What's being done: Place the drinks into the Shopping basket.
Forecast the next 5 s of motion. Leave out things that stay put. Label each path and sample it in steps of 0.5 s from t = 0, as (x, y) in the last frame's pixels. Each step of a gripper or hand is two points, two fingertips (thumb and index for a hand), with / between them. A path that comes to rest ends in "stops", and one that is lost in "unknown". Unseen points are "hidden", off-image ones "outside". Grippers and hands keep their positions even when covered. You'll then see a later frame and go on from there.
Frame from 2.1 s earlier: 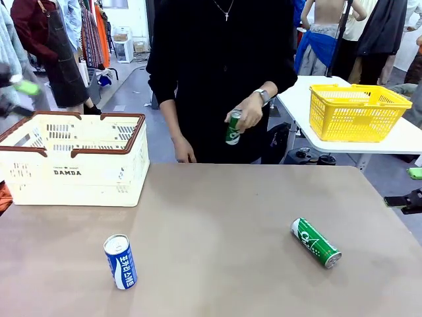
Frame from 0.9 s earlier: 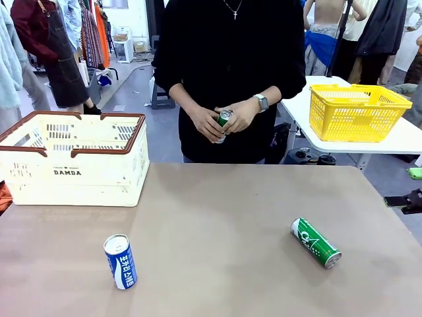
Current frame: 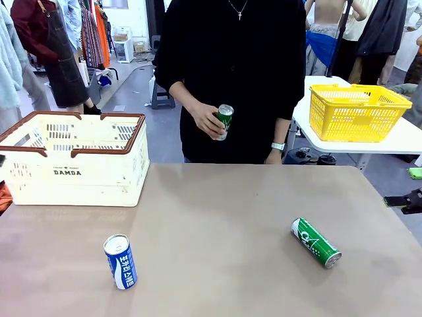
green soda can: (224, 122) (156, 145) (65, 208) (65, 213) (64, 218) (63, 223) (63, 228) (62, 231) (61, 234) stops
hand on the left: (220, 111)/(225, 127) (158, 133)/(160, 149) (76, 195)/(71, 219) (78, 199)/(70, 225) (79, 203)/(70, 231) (80, 207)/(70, 237) (81, 211)/(70, 243) (79, 215)/(68, 248) (90, 203)/(81, 233) (112, 177)/(103, 199) (171, 164)/(164, 173)
hand on the right: (265, 164)/(271, 172) (255, 164)/(261, 172) (253, 164)/(258, 170) (252, 164)/(257, 169) (251, 163)/(257, 168) (250, 163)/(256, 167) (249, 163)/(255, 166) (248, 163)/(255, 166) (247, 163)/(255, 167) (247, 164)/(255, 168) (241, 164)/(248, 172)
robot's left gripper: outside/(3, 160) (71, 191)/(49, 189) outside outside outside outside outside outside outside outside outside

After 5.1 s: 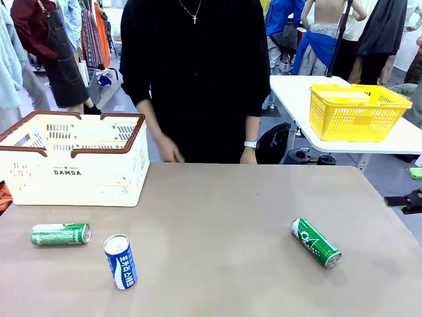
blue and white drink can: (121, 262) (121, 262) (121, 262) (121, 262) (121, 262) (121, 262) (121, 262) (121, 262) (121, 262) (110, 247) (82, 211)
hand on the left: (183, 161)/(177, 168) (158, 163)/(153, 171) (166, 162)/(161, 170) (176, 163)/(171, 171) (187, 163)/(181, 171) (188, 163)/(183, 171) (190, 163)/(185, 171) stops
hand on the right: (240, 164)/(247, 172) (237, 164)/(244, 172) (241, 164)/(248, 172) (251, 165)/(257, 173) (260, 165)/(266, 173) (260, 165)/(266, 173) (262, 165)/(268, 173) stops
robot's left gripper: outside outside (69, 179)/(44, 182) (86, 191)/(59, 192) (111, 220)/(80, 217) (138, 235)/(100, 231) (131, 251)/(93, 246) (139, 254)/(103, 249) (134, 258)/(111, 255) (132, 253)/(110, 250) (66, 186)/(41, 183)

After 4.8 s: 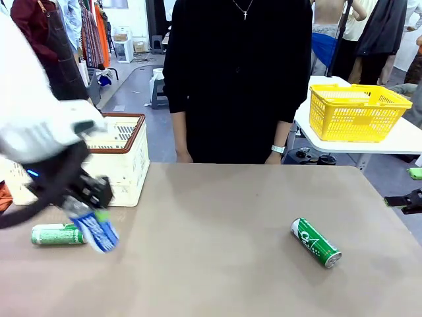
blue and white drink can: (91, 224) (69, 191) (47, 158) (58, 136) (78, 116) (86, 131) (91, 143) (100, 161) (105, 170) stops
hand on the left: (193, 163)/(188, 171) (193, 163)/(188, 171) (194, 163)/(189, 171) (194, 163)/(189, 171) (194, 163)/(189, 171) (196, 163)/(191, 171) (202, 163)/(196, 171) (211, 164)/(205, 172) (217, 164)/(212, 172) (213, 164)/(207, 172) (206, 164)/(201, 171)
hand on the right: (264, 165)/(270, 173) (264, 165)/(270, 173) (264, 165)/(270, 173) (264, 165)/(270, 173) (264, 165)/(270, 173) (268, 165)/(274, 173) (274, 165)/(280, 173) (281, 165)/(287, 173) (286, 165)/(292, 173) (284, 165)/(290, 173) (279, 165)/(285, 173)
robot's left gripper: (101, 217)/(76, 215) (57, 175)/(33, 172) (56, 170)/(31, 167) (60, 82)/(38, 83) (84, 108)/(67, 108) (93, 126)/(77, 126) (97, 139)/(81, 138) (104, 156)/(89, 155) (111, 164)/(96, 163) (114, 151)/(90, 150) (83, 91)/(59, 100)

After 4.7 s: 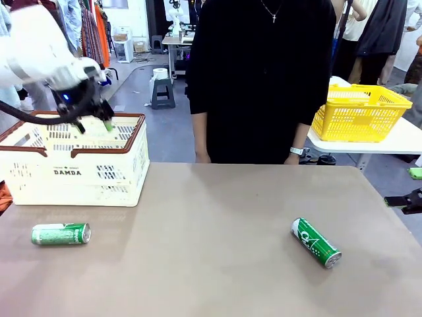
hand on the left: (211, 164)/(206, 172) (203, 163)/(197, 171) (194, 163)/(188, 171) (182, 163)/(176, 171) (171, 162)/(166, 170) (169, 162)/(164, 170) (174, 163)/(169, 171) (183, 163)/(178, 171) (190, 163)/(185, 171) stops
hand on the right: (284, 165)/(289, 173) (276, 166)/(282, 173) (266, 165)/(272, 173) (251, 165)/(257, 173) (240, 165)/(246, 173) (240, 164)/(246, 172) (247, 164)/(253, 172) (257, 164)/(263, 172) (262, 164)/(268, 172) stops
robot's left gripper: (110, 131)/(85, 133) (52, 83)/(36, 101) outside outside/(5, 183) outside/(1, 180) stops
robot's right gripper: (387, 201)/(409, 173) (387, 201)/(409, 173) (387, 201)/(409, 173) (387, 201)/(409, 173) (387, 201)/(409, 173) (387, 201)/(409, 173) (362, 204)/(358, 184) (348, 212)/(321, 213) (353, 217)/(323, 216) (341, 215)/(311, 218) (330, 226)/(302, 229)

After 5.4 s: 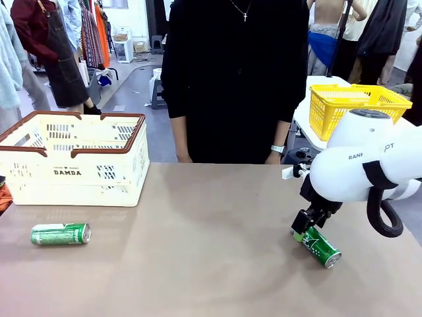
green soda can: (316, 243) (316, 243) (316, 243) (317, 242) (320, 234) (289, 208) (192, 202) (167, 231) (170, 234) (177, 239) (177, 240)
hand on the right: (264, 165)/(270, 173) (263, 165)/(269, 173) (262, 165)/(268, 173) (261, 164)/(267, 172) (258, 164)/(264, 172) (256, 164)/(262, 172) outside outside outside outside outside
robot's right gripper: (319, 226)/(298, 238) (319, 230)/(298, 242) (321, 234)/(299, 246) (316, 238)/(301, 245) (319, 240)/(308, 244) (290, 213)/(276, 214) (182, 199)/(168, 197) (170, 234)/(156, 234) (171, 236)/(157, 236) (181, 241)/(167, 241) (186, 239)/(165, 238)

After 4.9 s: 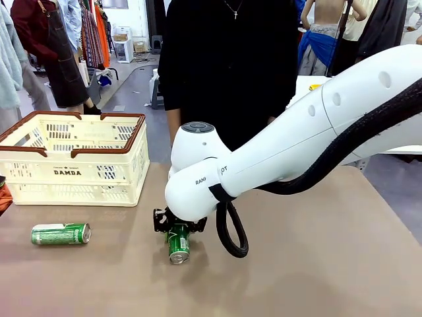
green soda can: (178, 240) (173, 240) (178, 240) (183, 239) (187, 238) stops
hand on the left: (189, 163)/(183, 171) (187, 163)/(182, 171) (187, 163)/(182, 171) (187, 162)/(181, 170) (189, 162)/(183, 170) (190, 162)/(185, 170) (192, 161)/(187, 168) (208, 162)/(202, 170) (205, 162)/(199, 170) (198, 162)/(193, 170) (191, 162)/(186, 170)
hand on the right: outside outside outside outside (256, 164)/(263, 172) (262, 164)/(268, 171) (271, 163)/(277, 168) (269, 164)/(275, 172) (279, 165)/(285, 173) (270, 165)/(276, 173) (261, 165)/(267, 173)
robot's left gripper: outside/(2, 181) outside/(2, 181) outside/(2, 181) outside/(2, 181) outside/(2, 181) outside/(2, 181) outside/(2, 181) (45, 142)/(36, 165) (190, 162)/(156, 179) (216, 181)/(181, 190) (219, 190)/(183, 197)
robot's right gripper: (185, 239)/(167, 239) (192, 236)/(161, 235) (196, 230)/(165, 228) (249, 218)/(218, 208) (349, 221)/(339, 189) (380, 217)/(385, 182) (377, 217)/(380, 182) stops

